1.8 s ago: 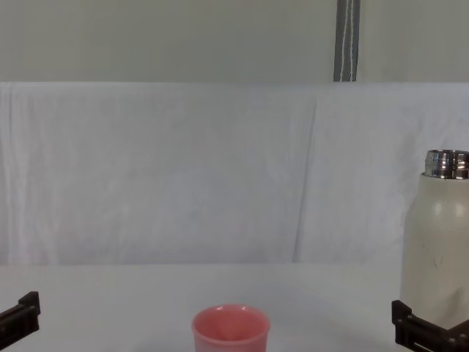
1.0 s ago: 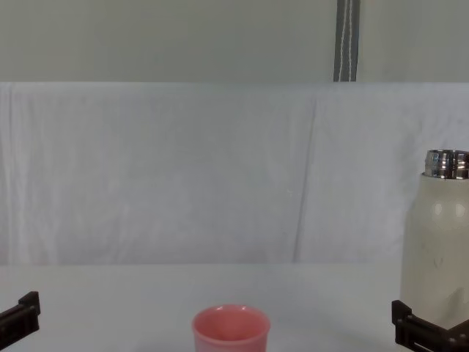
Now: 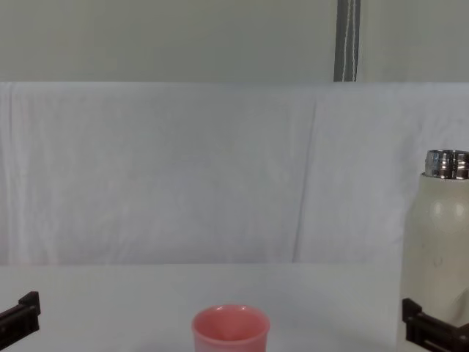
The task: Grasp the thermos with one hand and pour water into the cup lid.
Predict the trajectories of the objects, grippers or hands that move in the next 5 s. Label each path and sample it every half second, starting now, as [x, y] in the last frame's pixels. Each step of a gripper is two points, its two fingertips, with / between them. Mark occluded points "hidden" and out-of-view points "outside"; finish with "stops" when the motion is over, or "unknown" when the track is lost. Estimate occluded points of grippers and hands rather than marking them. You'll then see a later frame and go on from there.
cream thermos bottle: [438, 261] [438, 261] [438, 261] [438, 261] [438, 261] [438, 261] [439, 261] [440, 261] [441, 258] [445, 244] [445, 214]
robot's right gripper: [402, 299]/outside [421, 282]/outside [420, 283]/outside [414, 284]/outside [406, 279]/outside [403, 274]/outside [402, 272]/[468, 268] [403, 271]/[467, 268] [405, 270]/[468, 267] [407, 256]/outside [407, 217]/outside

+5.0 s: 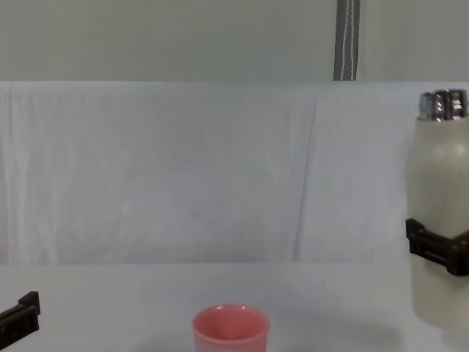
cream thermos bottle: [445, 214] [415, 188] [399, 195] [368, 217] [352, 243] [350, 257] [355, 266] [350, 269] [353, 271] [356, 268] [359, 266]
robot's right gripper: [407, 217]/outside [378, 201]/[438, 173] [365, 217]/[419, 174] [339, 244]/[382, 185] [334, 275]/[365, 207] [336, 289]/[360, 219] [345, 302]/[363, 231] [342, 303]/[356, 231] [346, 302]/[357, 230] [352, 296]/[361, 224] [353, 296]/[361, 224]

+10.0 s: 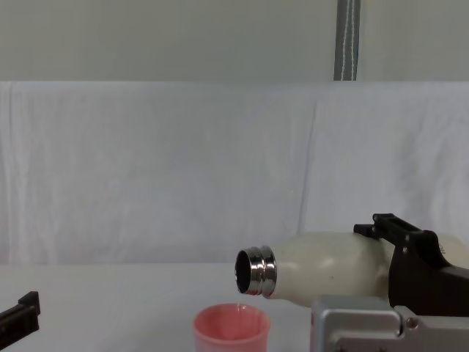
cream thermos bottle: [353, 271] [353, 270] [350, 265] [346, 260] [349, 248] [365, 235] [390, 236] [411, 232] [432, 235] [450, 240] [455, 247]
robot's right gripper: [351, 300]/[357, 228] [352, 299]/[356, 227] [351, 299]/[355, 227] [339, 300]/[351, 228] [333, 279]/[359, 210] [340, 258]/[385, 201] [355, 260]/[407, 213] [377, 249]/[435, 212] [396, 251]/[458, 223] [415, 252]/outside [422, 252]/outside

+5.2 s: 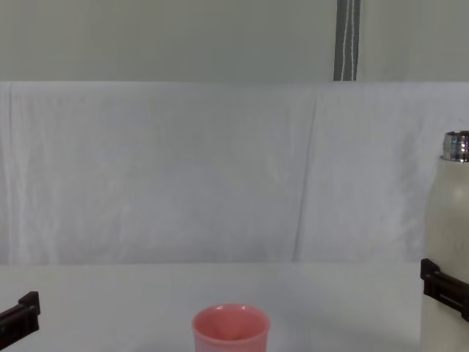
cream thermos bottle: [457, 249] [457, 255] [457, 259] [456, 261] stops
robot's right gripper: [423, 259]/outside [424, 262]/outside [424, 266]/outside [421, 269]/outside [420, 268]/outside [420, 267]/outside [425, 265]/outside [439, 268]/outside [461, 273]/outside [459, 287]/outside [425, 304]/outside

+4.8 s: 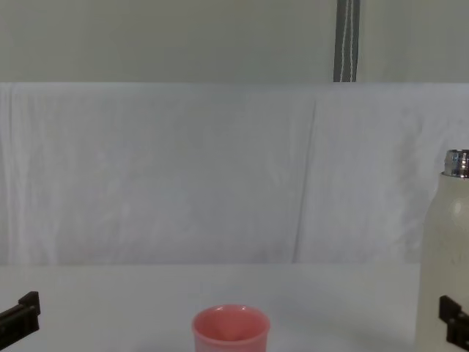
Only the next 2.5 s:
robot's right gripper: [440, 296]/outside [404, 311]/outside [384, 319]/[453, 299] [375, 327]/[443, 308] stops

